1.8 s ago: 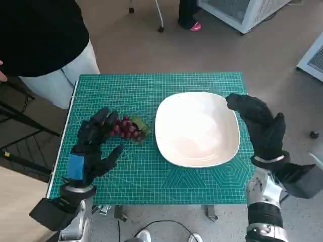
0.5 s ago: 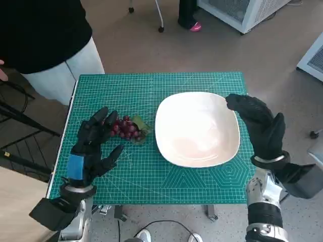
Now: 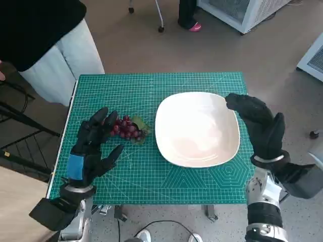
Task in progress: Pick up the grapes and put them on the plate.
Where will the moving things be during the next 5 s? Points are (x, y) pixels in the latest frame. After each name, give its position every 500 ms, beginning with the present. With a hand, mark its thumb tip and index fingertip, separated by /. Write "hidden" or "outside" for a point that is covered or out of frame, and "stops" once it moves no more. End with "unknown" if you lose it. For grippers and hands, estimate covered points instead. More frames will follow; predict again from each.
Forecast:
left black-gloved robot hand: (122, 146)/(115, 112) (121, 145)/(112, 109) (117, 139)/(108, 96) (117, 135)/(112, 89) (120, 135)/(122, 93) (122, 136)/(128, 98) (124, 136)/(130, 104) (126, 137)/(132, 109) stops
human hand on the left: (1, 62)/(4, 79) (0, 63)/(2, 78) (0, 62)/(2, 78) (0, 62)/(3, 77) (0, 62)/(2, 77) (0, 60)/(3, 76) (0, 58)/(4, 74) stops

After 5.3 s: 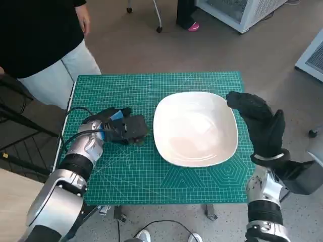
bunch of red grapes with green leaves: (121, 128) (120, 126) (120, 126) (121, 126) (121, 126) (120, 127) (123, 124) (118, 112) (114, 111) (114, 109) (130, 108)
left black-gloved robot hand: (127, 137)/(130, 111) (125, 132)/(129, 113) (124, 131)/(128, 113) (124, 131)/(127, 114) (124, 131)/(127, 114) (124, 131)/(128, 115) (125, 125)/(129, 109) (121, 112)/(125, 97) (117, 111)/(122, 96) (116, 110)/(121, 95) (132, 108)/(137, 94)
human hand on the right: (83, 31)/(86, 35) (91, 33)/(95, 37) (92, 33)/(96, 38) (92, 34)/(96, 39) (90, 34)/(94, 39) (89, 34)/(93, 39) (89, 33)/(93, 38) (88, 33)/(92, 38) (89, 33)/(94, 38) stops

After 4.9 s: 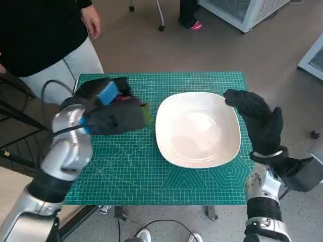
bunch of red grapes with green leaves: (124, 109) (153, 104) (183, 112) (195, 118) (197, 122) (197, 127) (195, 133) (193, 130) (194, 129) stops
left black-gloved robot hand: (126, 109)/(131, 96) (155, 104)/(160, 88) (184, 110)/(189, 95) (198, 114)/(204, 99) (201, 117)/(208, 101) (199, 118)/(209, 99) (197, 117)/(214, 92) (184, 115)/(197, 75) (154, 110)/(158, 67) (129, 116)/(131, 77) (123, 124)/(123, 88)
right black-gloved robot hand: (278, 108)/(226, 94) (278, 108)/(227, 94) (284, 110)/(231, 94) (288, 112)/(235, 96) (292, 113)/(238, 95) (290, 113)/(236, 95) (289, 112)/(236, 95) (288, 114)/(235, 96) (286, 114)/(233, 95) (283, 115)/(232, 96) (281, 115)/(231, 96)
human hand on the right: (91, 33)/(95, 38) (90, 34)/(94, 38) (89, 33)/(94, 38) (89, 33)/(93, 38) (88, 33)/(92, 39) (90, 33)/(95, 38) (90, 33)/(94, 38) (87, 34)/(91, 39) (89, 33)/(94, 38) (92, 34)/(96, 39) (79, 37)/(85, 40)

